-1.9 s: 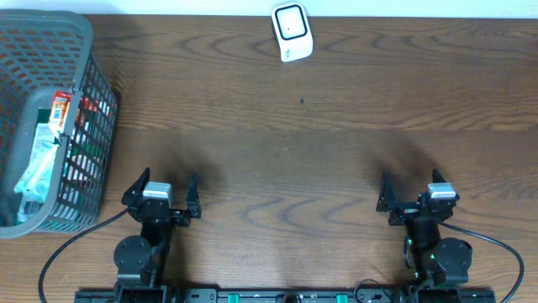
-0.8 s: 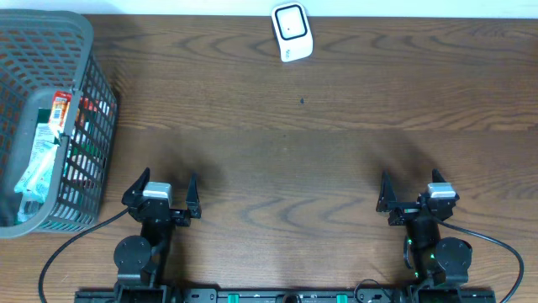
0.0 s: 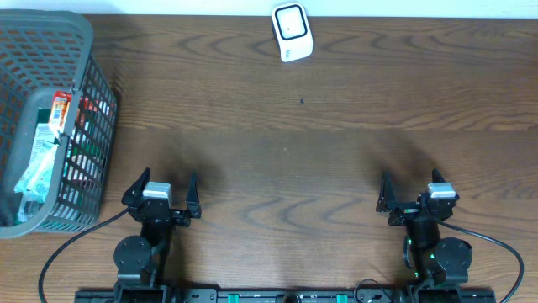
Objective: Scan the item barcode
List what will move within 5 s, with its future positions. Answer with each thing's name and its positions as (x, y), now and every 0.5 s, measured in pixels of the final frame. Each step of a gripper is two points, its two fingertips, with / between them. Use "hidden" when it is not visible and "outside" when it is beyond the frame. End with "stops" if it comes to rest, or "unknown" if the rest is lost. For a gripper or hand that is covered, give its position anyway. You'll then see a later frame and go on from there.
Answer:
left gripper: (148, 167)/(194, 173) (149, 168)/(195, 174) (152, 169)/(202, 181) (119, 125)/(188, 133) (78, 55)/(155, 59) (14, 52)/(46, 63) (0, 70)/(39, 77) (9, 79)/(51, 84) (19, 84)/(60, 89) (30, 90)/(69, 95) (36, 98)/(74, 103)

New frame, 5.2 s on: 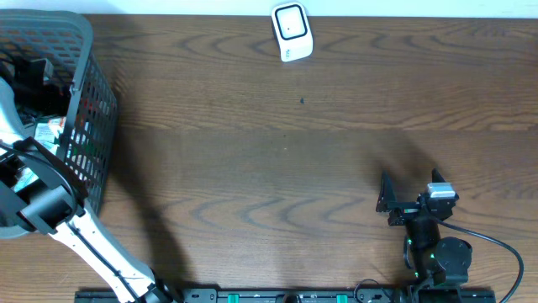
small orange and white pack: (60, 112) (60, 112) (58, 112) (57, 112) (54, 109) (60, 98) (116, 93) (195, 112) (275, 157) (296, 173) (299, 169)
small orange and white pack: (73, 116) (73, 116) (71, 116) (70, 116) (67, 112) (72, 100) (125, 96) (202, 115) (284, 161) (306, 177) (310, 174)
left gripper: (38, 101)/(76, 107) (40, 108)/(77, 114) (45, 110)/(76, 115) (47, 111)/(75, 116) (46, 108)/(73, 113) (49, 95)/(77, 101) (95, 90)/(126, 95) (173, 109)/(204, 114) (265, 155)/(291, 161) (290, 172)/(315, 178) (293, 170)/(319, 176)

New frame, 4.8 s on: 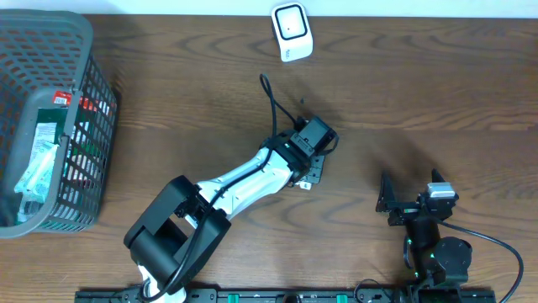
left gripper: (293, 169)/(318, 175) (294, 171)/(321, 178) (294, 171)/(324, 180) (290, 170)/(328, 181) (291, 168)/(330, 180) (285, 163)/(324, 175) (288, 172)/(325, 187) (184, 111)/(246, 125) (42, 84)/(104, 95) (13, 109)/(59, 119) (31, 125)/(70, 134)

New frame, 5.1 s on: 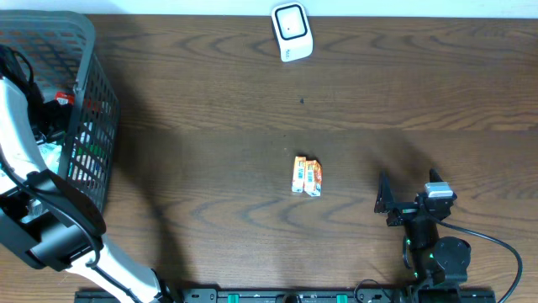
jar with green lid: (81, 164) (81, 164) (81, 164) (81, 164) (81, 164) (81, 164) (81, 164) (81, 164) (79, 162) (77, 164) (102, 148)
left gripper: (35, 128)/(72, 136) (37, 134)/(73, 142) (31, 142)/(67, 147) (26, 146)/(62, 146) (28, 144)/(64, 146) (43, 149)/(79, 155) (51, 154)/(87, 161) (55, 157)/(91, 164) (59, 156)/(91, 163) (62, 160)/(91, 167) (86, 147)/(121, 153)

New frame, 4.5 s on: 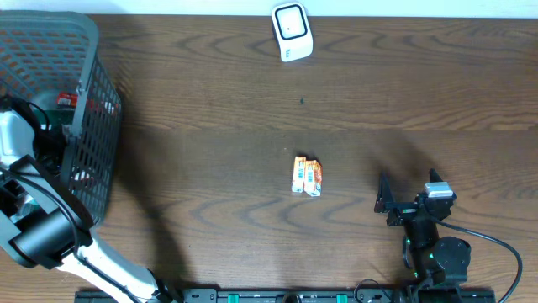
jar with green lid: (77, 164) (102, 148) (127, 131) (185, 126) (253, 168) (253, 178) stops
left gripper: (62, 160)/(91, 167) (86, 147)/(121, 153) (109, 133)/(151, 139) (166, 131)/(208, 136) (238, 168)/(268, 171) (238, 176)/(270, 179) (237, 170)/(273, 173) (236, 166)/(273, 172) (235, 171)/(271, 180) (235, 174)/(270, 184) (236, 177)/(270, 187)

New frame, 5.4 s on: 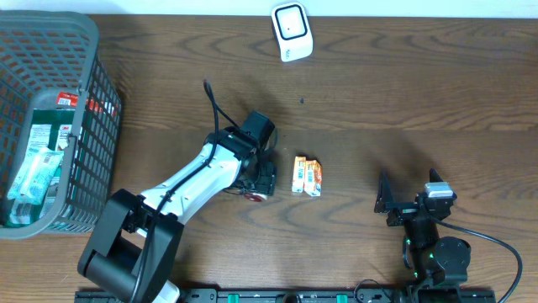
jar with green lid: (258, 179) (268, 178) (274, 178) stops
light teal wipes packet: (36, 175) (36, 175) (36, 175) (36, 175) (36, 175) (36, 175) (36, 175) (36, 175) (36, 175) (34, 176) (44, 133)
left gripper: (243, 178)/(273, 185) (253, 177)/(283, 183) (257, 176)/(290, 181) (251, 172)/(288, 177) (187, 118)/(239, 125) (52, 76)/(93, 85) (0, 100)/(40, 108) (21, 133)/(58, 141) (28, 147)/(60, 157) (31, 158)/(51, 165) (45, 136)/(66, 142)

